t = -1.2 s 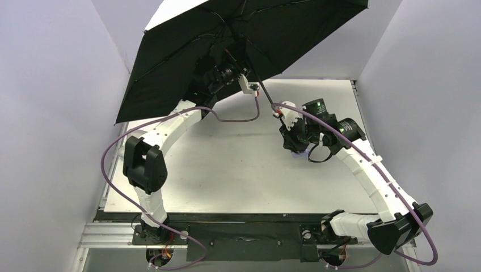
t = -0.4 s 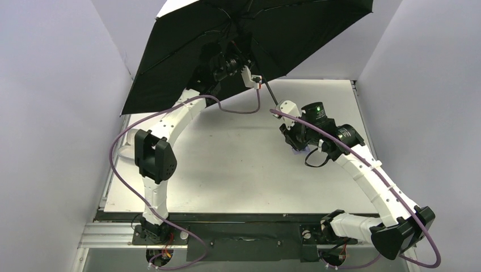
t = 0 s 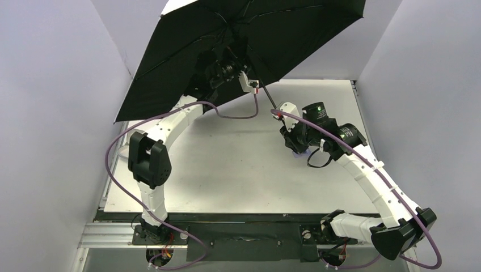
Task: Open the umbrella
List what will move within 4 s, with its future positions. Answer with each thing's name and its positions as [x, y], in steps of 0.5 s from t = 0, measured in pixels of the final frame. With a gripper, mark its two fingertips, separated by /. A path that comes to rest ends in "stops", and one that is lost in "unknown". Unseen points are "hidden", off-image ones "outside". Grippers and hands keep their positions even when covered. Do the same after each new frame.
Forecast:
lavender umbrella with black lining: [233, 50] [229, 52] [208, 70] [233, 56] [255, 47] [256, 60] [245, 92] stops
robot's left gripper: [243, 37]/[243, 38] [247, 42]/[243, 49] [219, 56]/[216, 70] [220, 78]/[216, 91] [225, 63]/[242, 89] [216, 120]/[232, 138] [200, 160]/[207, 182] [183, 162]/[195, 180] [149, 151]/[172, 158]
robot's right gripper: [287, 146]/[288, 144] [284, 154]/[285, 153] [275, 159]/[275, 159] [275, 151]/[276, 151] [276, 145]/[276, 145] [268, 148]/[270, 148] [269, 155]/[272, 153] [279, 160]/[292, 150] [311, 155]/[331, 148]

